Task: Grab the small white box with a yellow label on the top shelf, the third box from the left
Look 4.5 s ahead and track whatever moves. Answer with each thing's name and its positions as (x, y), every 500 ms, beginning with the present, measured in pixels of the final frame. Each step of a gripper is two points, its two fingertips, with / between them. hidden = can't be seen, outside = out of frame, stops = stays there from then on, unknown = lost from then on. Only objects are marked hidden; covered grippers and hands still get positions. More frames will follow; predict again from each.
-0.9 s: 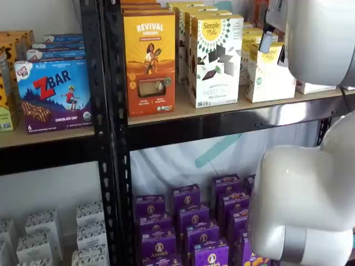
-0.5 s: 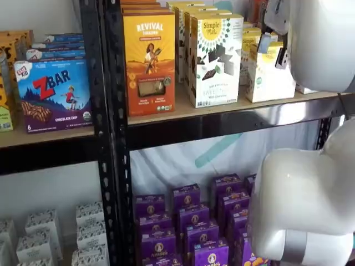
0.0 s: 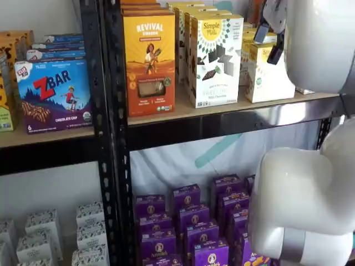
small white box with yellow label: (271, 73) (271, 73) (271, 73) (271, 73) (272, 73) (273, 73) (274, 73) (275, 73) (277, 74) (279, 75)
robot gripper: (258, 43)/(272, 63) (260, 42)/(273, 64) (261, 45)/(276, 66) (263, 47)/(278, 68) (264, 48)/(278, 69) (266, 51)/(278, 70) (269, 56)/(276, 70) (271, 59)/(275, 70) (273, 59)/(276, 71) (276, 60)/(279, 71)

